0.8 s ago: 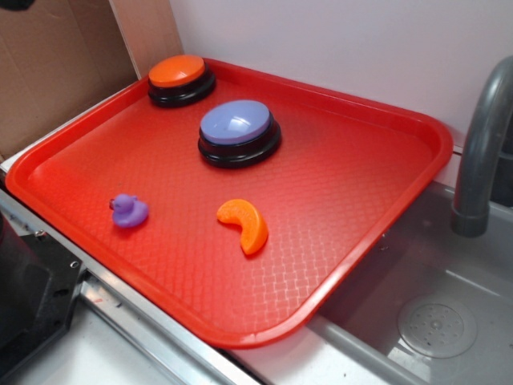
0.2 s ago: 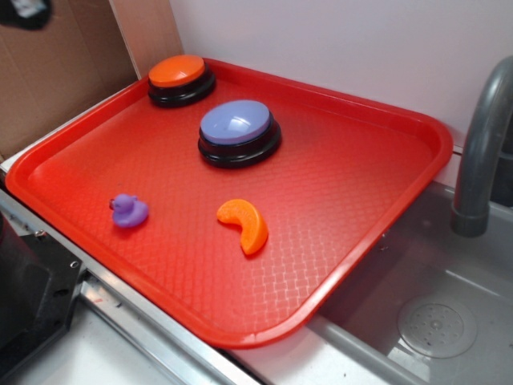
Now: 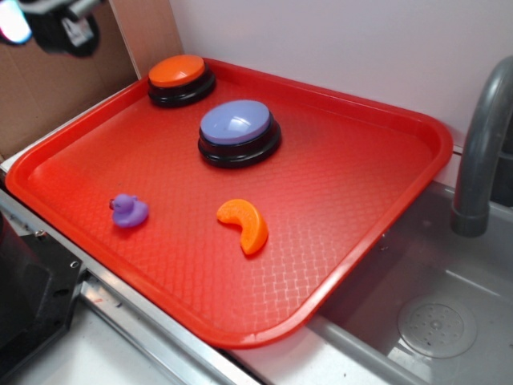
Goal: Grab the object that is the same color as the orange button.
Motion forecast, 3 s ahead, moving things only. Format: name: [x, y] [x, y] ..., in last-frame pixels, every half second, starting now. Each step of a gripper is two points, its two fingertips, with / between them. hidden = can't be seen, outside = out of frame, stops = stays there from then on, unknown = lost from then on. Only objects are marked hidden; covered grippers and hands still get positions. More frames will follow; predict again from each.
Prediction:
orange toy fruit slice: [245, 225] [245, 225] [245, 225] [245, 225] [253, 224] [259, 222] [214, 194]
robot's right gripper: [28, 48]/[80, 54] [129, 129]/[198, 129] [187, 198]/[257, 180] [222, 228]/[288, 208] [245, 238]/[292, 225] [256, 235]/[293, 226] [209, 196]/[243, 192]

